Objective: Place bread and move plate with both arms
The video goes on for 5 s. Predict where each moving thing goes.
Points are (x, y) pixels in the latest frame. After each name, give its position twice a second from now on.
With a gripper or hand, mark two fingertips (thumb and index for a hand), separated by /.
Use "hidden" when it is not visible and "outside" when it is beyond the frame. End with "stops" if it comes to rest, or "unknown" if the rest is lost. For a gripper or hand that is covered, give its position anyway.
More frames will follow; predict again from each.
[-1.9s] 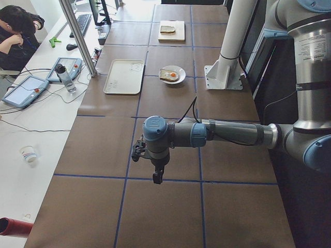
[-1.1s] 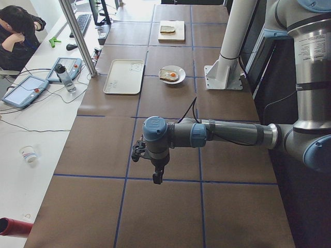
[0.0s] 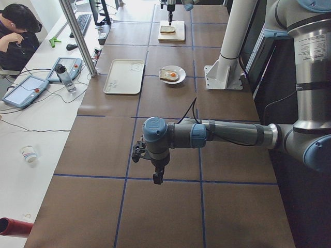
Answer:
plain bread slice: (168, 29) (168, 29) (168, 30) (168, 30) (168, 30) (166, 31) (162, 34) (157, 37) (157, 46) (162, 62) (167, 70)
robot's right gripper: (170, 27)/(169, 23) (170, 30)/(169, 27) (170, 30)/(170, 27) (170, 30)/(170, 28) (170, 29)/(170, 29) (170, 29)/(170, 29) (166, 25)/(166, 25) (158, 28)/(158, 28) (158, 42)/(158, 42) (164, 57)/(164, 57) (169, 66)/(169, 66)

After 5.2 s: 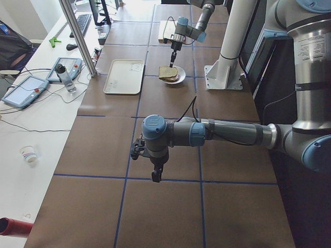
green plastic tool: (54, 41) (54, 41) (54, 41) (54, 41) (54, 42) (54, 42) (57, 42) (60, 41) stops
hand on the left: outside outside outside outside outside (50, 39)/(54, 42) (53, 39)/(58, 42) (58, 40)/(62, 42) stops
hand on the right: outside outside outside outside outside (48, 38)/(54, 40) (51, 38)/(57, 40) (55, 39)/(61, 40) stops
robot's left gripper: (160, 180)/(164, 162) (160, 180)/(165, 162) (160, 180)/(165, 162) (159, 180)/(164, 162) (160, 180)/(165, 162) (147, 172)/(155, 156) (134, 161)/(144, 146) (140, 140)/(148, 124) (149, 124)/(154, 108) (156, 113)/(159, 99) (164, 101)/(165, 87)
robot's right gripper: (170, 68)/(170, 68) (172, 69)/(172, 69) (172, 69)/(172, 69) (169, 67)/(170, 65) (158, 50)/(160, 47) (157, 28)/(156, 23) (165, 10)/(162, 5) (175, 4)/outside (176, 5)/(173, 1) stops

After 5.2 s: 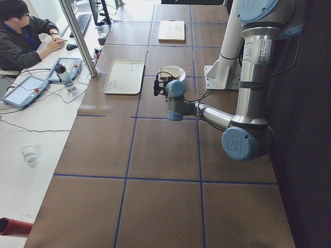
plain bread slice: (169, 73) (169, 73) (169, 73) (169, 73) (169, 73) (169, 72) (168, 72) (166, 70) (149, 69) (132, 69) (123, 69)
white plate with egg toast: (172, 75) (172, 75) (172, 75) (172, 75) (172, 75) (172, 74) (172, 74) (170, 73) (152, 72) (135, 72) (126, 72)
robot's left gripper: (167, 97)/(167, 83) (174, 86)/(174, 74) (176, 87)/(176, 76) (176, 85)/(175, 78) (175, 85)/(175, 79) (175, 85)/(174, 80) (174, 81)/(174, 80) (172, 78)/(172, 77) (161, 74)/(161, 74) (139, 75)/(139, 74) (129, 77)/(129, 76)

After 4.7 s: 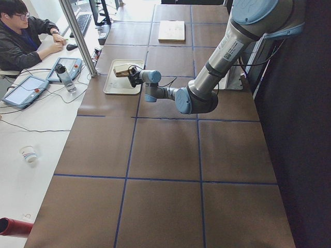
robot's left gripper: (132, 76)/(131, 76) (129, 77)/(128, 76) (132, 81)/(128, 72) (138, 81)/(134, 68) (150, 102)/(151, 89) (154, 127)/(160, 116) (161, 151)/(166, 136) (165, 159)/(168, 143) (164, 159)/(167, 143) stops

